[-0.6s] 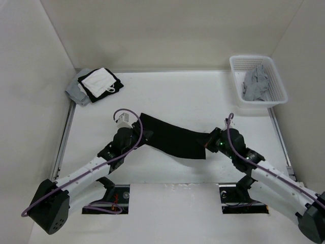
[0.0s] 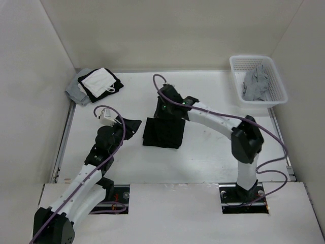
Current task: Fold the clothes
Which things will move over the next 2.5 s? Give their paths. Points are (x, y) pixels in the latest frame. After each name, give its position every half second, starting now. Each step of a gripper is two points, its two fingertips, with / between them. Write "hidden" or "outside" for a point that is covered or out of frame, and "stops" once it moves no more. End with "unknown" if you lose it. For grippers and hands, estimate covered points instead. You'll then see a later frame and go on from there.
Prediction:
robot's left gripper: (137, 123)/(140, 121) (142, 125)/(146, 122) (148, 128)/(153, 126) (140, 135)/(145, 132) (137, 126)/(144, 124) (122, 129)/(130, 125)
robot's right gripper: (155, 116)/(157, 116) (163, 114)/(163, 114) (172, 131)/(172, 131) (179, 132)/(179, 132) (185, 114)/(193, 115) (199, 117)/(209, 121)

